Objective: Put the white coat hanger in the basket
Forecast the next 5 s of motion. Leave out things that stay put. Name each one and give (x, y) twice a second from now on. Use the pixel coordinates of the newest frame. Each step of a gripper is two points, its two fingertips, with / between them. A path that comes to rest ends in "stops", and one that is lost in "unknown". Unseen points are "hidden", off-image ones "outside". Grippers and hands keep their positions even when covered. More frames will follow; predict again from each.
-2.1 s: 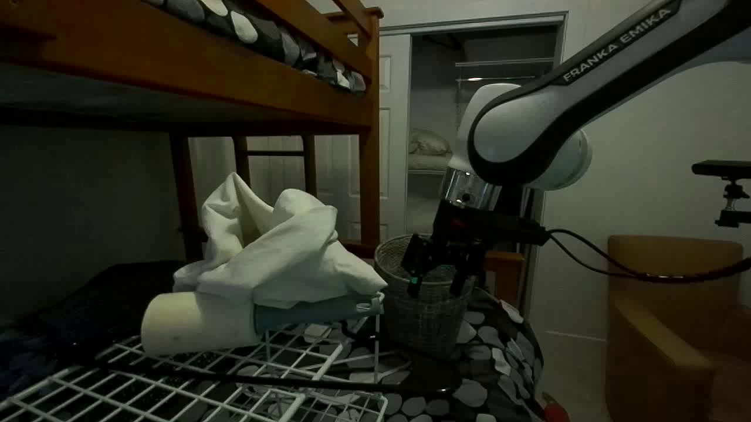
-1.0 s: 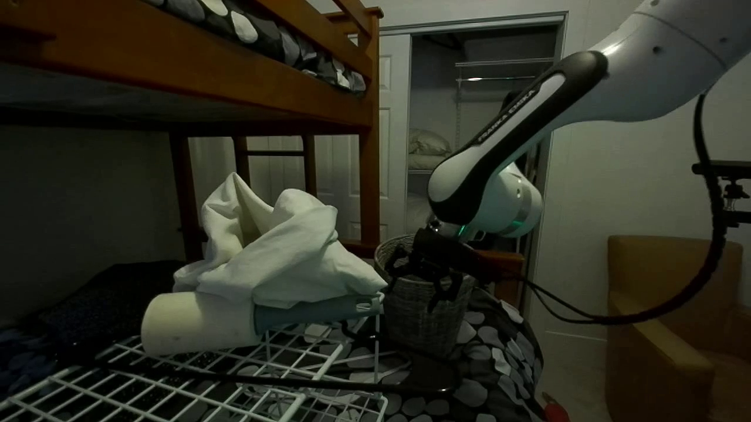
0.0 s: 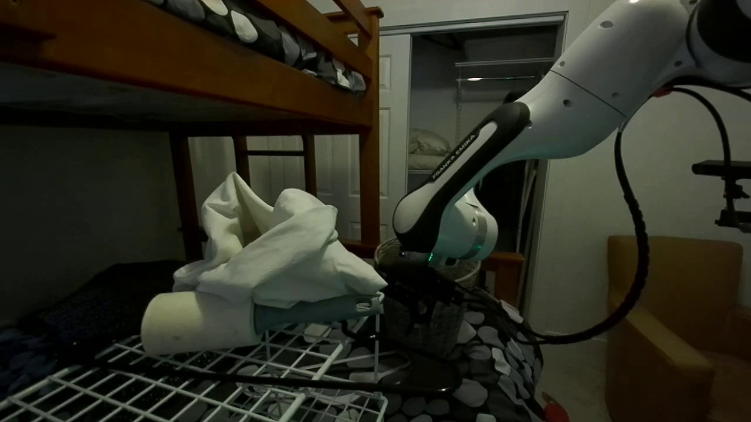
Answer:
gripper: (406, 333)/(370, 315) (391, 341)/(358, 325) (375, 345)/(342, 332) (372, 339)/(340, 325) (366, 318)/(335, 304) (360, 311)/(329, 297) (352, 305)/(321, 295) (340, 326)/(310, 318) (330, 345)/(301, 335) (331, 356)/(305, 345) (333, 375)/(313, 364)

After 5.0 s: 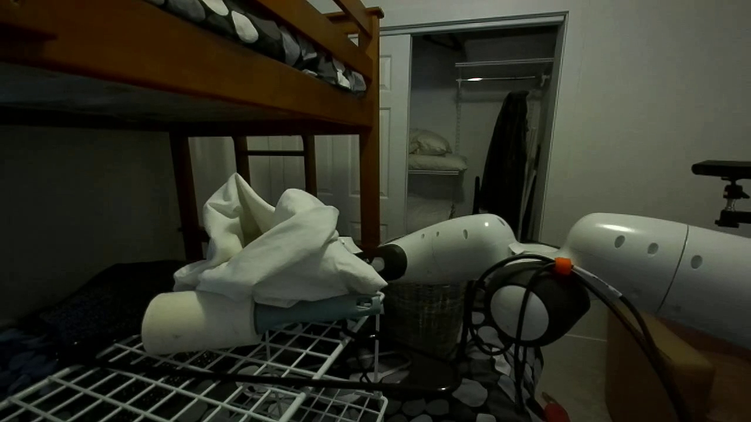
gripper: (333, 375)/(313, 364) (331, 374)/(320, 367) (320, 366)/(316, 363) (292, 327)/(290, 324) (266, 291)/(265, 287) (260, 251)/(260, 247) (277, 228)/(276, 224) (278, 223)/(277, 219) (316, 209)/(315, 206) (332, 197)/(330, 194) (335, 194)/(332, 192)

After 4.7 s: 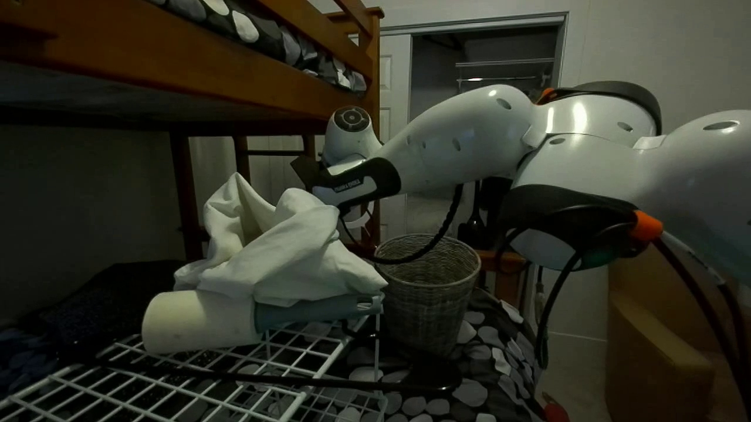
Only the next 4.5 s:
white coat hanger: (346, 195) (358, 189) (369, 180) (380, 163) (410, 153) (424, 156) (435, 166) (440, 191) (437, 222) (431, 244)
gripper: (333, 193)/(330, 190) (337, 190)/(334, 187) (347, 186)/(344, 184) (356, 168)/(353, 166) (407, 154)/(404, 152) (420, 161)/(416, 159) (426, 169)/(423, 167) (429, 195)/(425, 195) (426, 224)/(422, 224) (437, 237)/(418, 235)

